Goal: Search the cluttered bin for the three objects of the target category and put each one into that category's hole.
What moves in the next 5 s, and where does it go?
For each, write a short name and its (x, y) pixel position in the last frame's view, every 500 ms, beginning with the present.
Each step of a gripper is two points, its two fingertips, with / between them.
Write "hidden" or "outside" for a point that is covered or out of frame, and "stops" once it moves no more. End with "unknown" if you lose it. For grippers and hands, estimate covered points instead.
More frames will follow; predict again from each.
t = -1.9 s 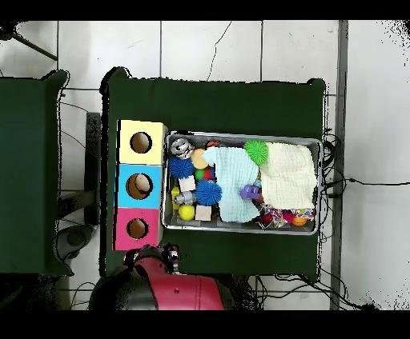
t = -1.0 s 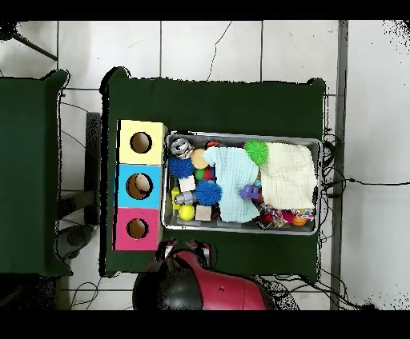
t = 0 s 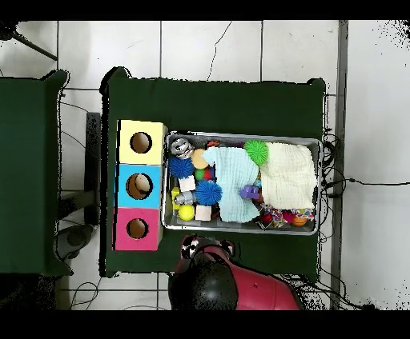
gripper: (203, 236)/(218, 238) (211, 237)/(226, 238) (218, 242)/(233, 244) (221, 243)/(236, 244) (220, 248)/(234, 247) (207, 248)/(220, 246) (199, 254)/(212, 251) (201, 257)/(214, 254) (210, 258)/(222, 256) (217, 260)/(230, 258) (229, 253)/(241, 252)

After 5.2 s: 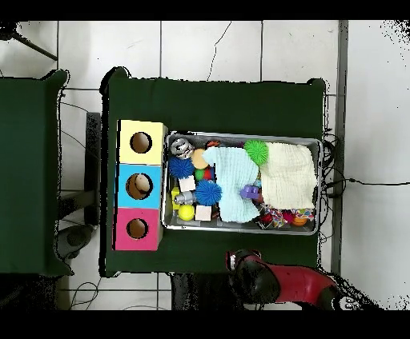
gripper: (233, 252)/(245, 250) (239, 250)/(251, 248) (244, 246)/(256, 244) (245, 247)/(256, 245) (242, 245)/(254, 243) (246, 242)/(258, 241) (250, 238)/(263, 237) (248, 231)/(261, 231) (247, 229)/(260, 228) (247, 221)/(260, 220) (250, 212)/(263, 212)

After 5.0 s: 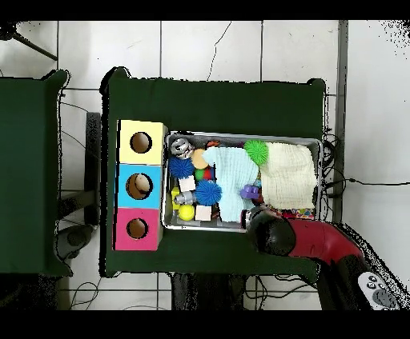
light blue cloth: (235, 183) (235, 183) (235, 183) (235, 183) (235, 183) (235, 183) (235, 182) (234, 181) (233, 180) (228, 180) (223, 180)
gripper: (250, 213)/(263, 212) (252, 206)/(266, 206) (254, 200)/(268, 200) (252, 198)/(264, 197) (243, 185)/(256, 184) (241, 177)/(254, 176) (242, 177)/(254, 176) (242, 174)/(254, 173) (239, 171)/(251, 169) (227, 170)/(239, 168) (222, 171)/(234, 171)

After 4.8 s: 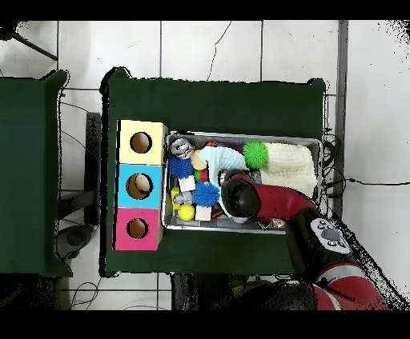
light blue cloth: (226, 180) (219, 180) (207, 179) (202, 178) (201, 178) (196, 176) (192, 175) (191, 175) (193, 178) (196, 184) (198, 190)
gripper: (226, 171)/(238, 170) (217, 171)/(229, 172) (196, 172)/(209, 174) (192, 171)/(204, 173) (192, 171)/(204, 174) (186, 170)/(198, 174) (181, 168)/(192, 172) (180, 168)/(191, 173) (187, 173)/(198, 178) (190, 185)/(201, 189) (195, 187)/(207, 192)

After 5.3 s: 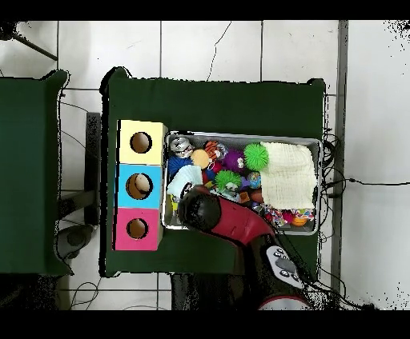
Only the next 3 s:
light blue cloth: (199, 191) (197, 192) (192, 195) stops
gripper: (194, 189)/(206, 193) (190, 193)/(202, 197) (177, 196)/(189, 200) (176, 197)/(188, 201) (176, 196)/(188, 201) (177, 202)/(190, 207) (184, 210)/(198, 216)

